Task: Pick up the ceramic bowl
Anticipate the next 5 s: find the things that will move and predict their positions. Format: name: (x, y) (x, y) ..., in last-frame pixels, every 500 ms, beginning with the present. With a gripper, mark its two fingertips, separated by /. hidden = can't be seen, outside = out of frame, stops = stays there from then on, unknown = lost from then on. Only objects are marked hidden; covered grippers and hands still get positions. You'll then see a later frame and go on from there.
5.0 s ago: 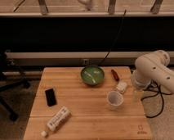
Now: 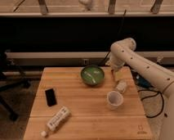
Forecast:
robot's right gripper: (116, 81)/(107, 67) (114, 81)/(105, 67) (113, 82)/(103, 68) (112, 83)/(102, 69) (111, 84)/(101, 71) (110, 85)/(100, 72) (109, 85)/(99, 73) (108, 86)/(98, 74) (106, 88)/(95, 77) (102, 87)/(96, 81) (100, 85)/(98, 83)

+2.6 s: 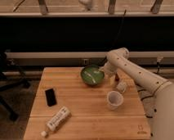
green ceramic bowl: (92, 75) (92, 75) (92, 75) (93, 75) (93, 75) (93, 75) (92, 75) (91, 74) (90, 74) (89, 73) (89, 72)
robot's right gripper: (110, 85)/(100, 72) (109, 85)/(99, 73) (107, 87)/(97, 75) (105, 88)/(95, 77) (101, 87)/(96, 82) (99, 84)/(98, 83) (99, 82)/(97, 81) (98, 81)/(97, 80) (98, 80)/(96, 78) (98, 79)/(96, 77) (98, 78)/(96, 77)

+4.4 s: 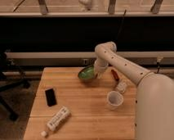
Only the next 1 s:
green ceramic bowl: (89, 73) (89, 73) (90, 69)

